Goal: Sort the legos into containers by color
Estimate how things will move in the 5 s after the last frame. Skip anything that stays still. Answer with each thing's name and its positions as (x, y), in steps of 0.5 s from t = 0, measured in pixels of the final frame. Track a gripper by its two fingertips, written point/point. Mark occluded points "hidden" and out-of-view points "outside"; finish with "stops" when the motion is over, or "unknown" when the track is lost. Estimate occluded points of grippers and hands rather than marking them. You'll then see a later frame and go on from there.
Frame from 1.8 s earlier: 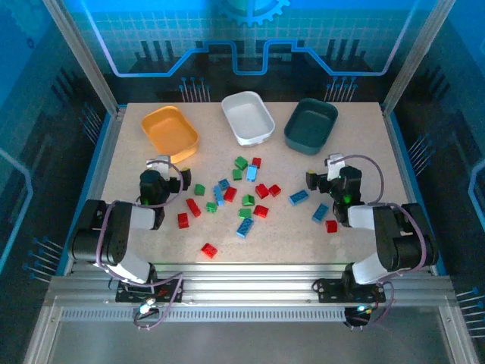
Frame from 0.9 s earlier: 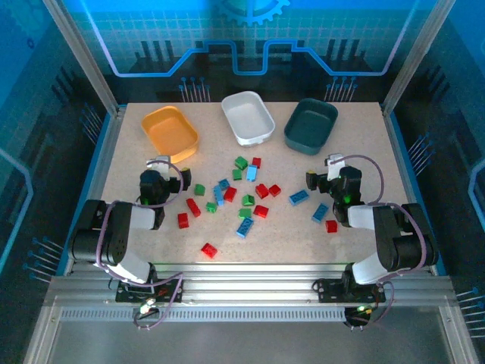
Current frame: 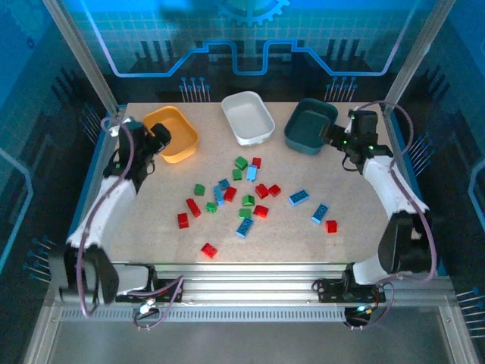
orange container: (170, 134) (170, 134) (171, 134) (183, 132) (202, 127) (203, 129) (202, 130) stops
white container: (248, 118) (248, 118) (248, 118) (248, 118) (245, 118) (245, 124) (244, 128) (241, 127) stops
dark teal container: (311, 126) (311, 126) (308, 127) (300, 123) (288, 117) (287, 127) (288, 133) (285, 132) stops
robot's left gripper: (143, 146)/(161, 131) (178, 132)/(192, 122) (191, 137)/(202, 132) (209, 135)/(211, 134) (225, 137)/(226, 137) (222, 143)/(223, 144) (216, 145)/(227, 148) (213, 133)/(235, 136) (202, 153)/(224, 148) (206, 205)/(224, 197) (210, 206)/(226, 198)
robot's right gripper: (327, 132)/(347, 139) (319, 135)/(337, 142) (318, 145)/(328, 148) (319, 140)/(322, 140) (310, 127)/(312, 128) (307, 146)/(308, 146) (310, 148)/(312, 148) (304, 145)/(306, 146) (300, 144)/(315, 147) (329, 196)/(347, 203) (323, 228)/(340, 234)

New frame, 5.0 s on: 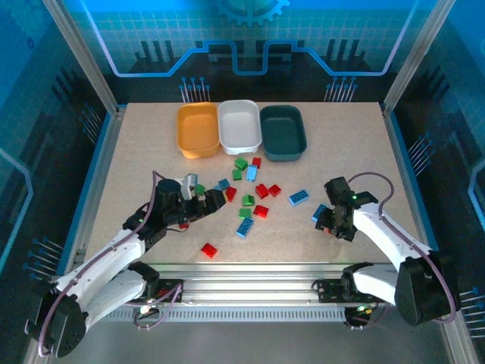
red lego brick: (331, 226) (331, 226) (332, 227) (332, 226) (314, 188) (291, 153) (280, 143) stops
robot's left gripper: (210, 206)/(226, 198) (210, 208)/(225, 200) (209, 208)/(225, 200) (209, 209)/(225, 200) (203, 205)/(220, 194) (196, 207)/(209, 189) (202, 198)/(213, 182) (236, 223)/(252, 215) (234, 217)/(249, 209) (221, 213)/(239, 204) (193, 204)/(204, 184)
robot's right gripper: (323, 227)/(340, 234) (325, 226)/(343, 232) (327, 219)/(338, 224) (328, 222)/(336, 226) (324, 198)/(332, 200) (280, 132)/(288, 133) (288, 137)/(305, 139) (308, 210)/(331, 217) (310, 206)/(326, 213) (318, 197)/(325, 200) (259, 136)/(266, 137)

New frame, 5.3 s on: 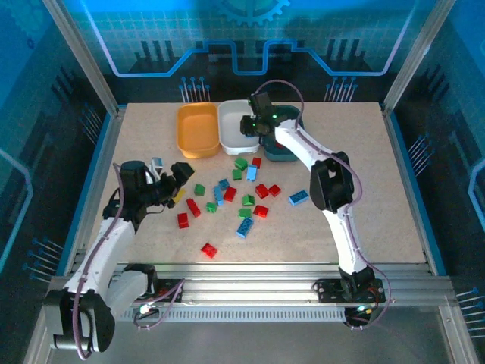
green lego brick: (211, 207) (211, 207) hidden hidden (212, 207) (213, 208) hidden (196, 138) hidden (199, 140) (199, 140)
robot's left gripper: (184, 189)/(195, 171) (192, 201)/(206, 185) (199, 218)/(216, 212) (204, 209)/(221, 207) (209, 205)/(219, 205) (211, 202)/(219, 203) (197, 137)/(205, 134) (187, 135)/(200, 128) (181, 155)/(201, 140) (179, 211)/(195, 195) (181, 212)/(197, 196)
robot's right gripper: (244, 127)/(251, 128) (247, 136)/(262, 135) (275, 189)/(291, 187) (277, 183)/(292, 182) (278, 183)/(293, 183) (279, 183)/(294, 182) (304, 184)/(319, 189) (308, 182)/(324, 188) (279, 188)/(295, 189) (257, 209)/(273, 206) (265, 218)/(280, 211)

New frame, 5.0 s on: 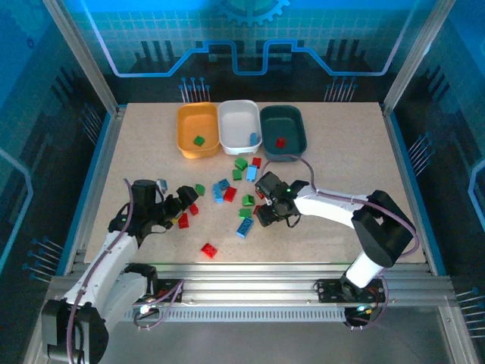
red lego brick: (261, 191) hidden (261, 190) (263, 189) (266, 188) hidden (292, 146) (292, 146) (292, 146) (292, 146) hidden
robot's left gripper: (181, 212)/(197, 196) (182, 213)/(197, 197) (182, 213)/(197, 197) (183, 213)/(198, 197) (183, 214)/(198, 197) (196, 211)/(213, 197) (199, 196)/(219, 183) (186, 217)/(202, 201) (186, 234)/(202, 217) stops
robot's right gripper: (265, 218)/(280, 211) (257, 207)/(272, 199) (256, 208)/(269, 200) (254, 186)/(268, 179) (261, 189)/(268, 185) (281, 144)/(289, 144) (285, 131)/(302, 131) (301, 184)/(323, 190) (294, 188)/(313, 198) (302, 199)/(308, 202) (269, 154)/(277, 155)

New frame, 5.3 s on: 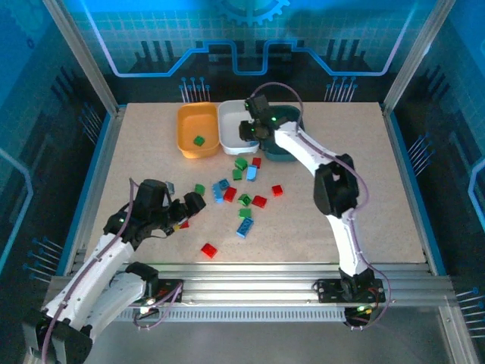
green lego brick: (199, 190) (199, 190) (199, 190) (199, 190) (199, 190) hidden (208, 142) stops
robot's left gripper: (184, 220)/(203, 205) (181, 216)/(203, 202) (187, 193)/(203, 186) (192, 189)/(205, 187) (195, 190)/(202, 189) (196, 179)/(203, 178) (197, 127)/(204, 125) (190, 129)/(212, 121) (190, 201)/(208, 187) (193, 197)/(209, 183) (193, 196)/(208, 182)
robot's right gripper: (244, 133)/(251, 133) (247, 144)/(263, 143) (279, 187)/(295, 185) (291, 181)/(307, 181) (294, 182)/(309, 183) (294, 182)/(309, 183) (292, 183)/(308, 183) (282, 191)/(298, 189) (275, 187)/(291, 184) (275, 191)/(285, 189) (285, 152)/(292, 152)

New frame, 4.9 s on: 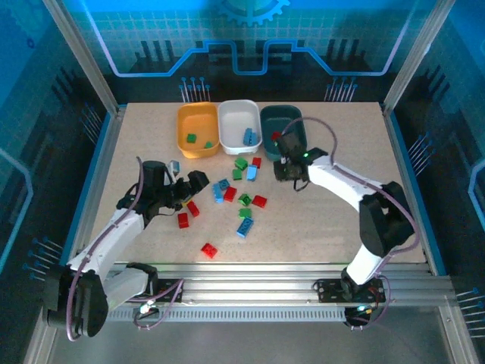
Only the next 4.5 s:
blue lego brick: (245, 227) (245, 227) (245, 227) (245, 227) hidden hidden hidden hidden (249, 125) (249, 125)
robot's left gripper: (193, 195)/(208, 181) (195, 205)/(209, 191) (189, 212)/(205, 197) (185, 211)/(202, 196) (184, 212)/(201, 197) (182, 212)/(200, 197) (182, 214)/(199, 198) (183, 211)/(201, 195) (184, 205)/(198, 196) (184, 204)/(197, 197)
robot's right gripper: (281, 173)/(289, 172) (287, 136)/(303, 137) (270, 188)/(291, 187) (239, 225)/(262, 226) (241, 228)/(250, 229) (245, 203)/(252, 203) (253, 131)/(260, 131) (247, 132)/(261, 129) (273, 150)/(289, 149) (291, 168)/(307, 169)

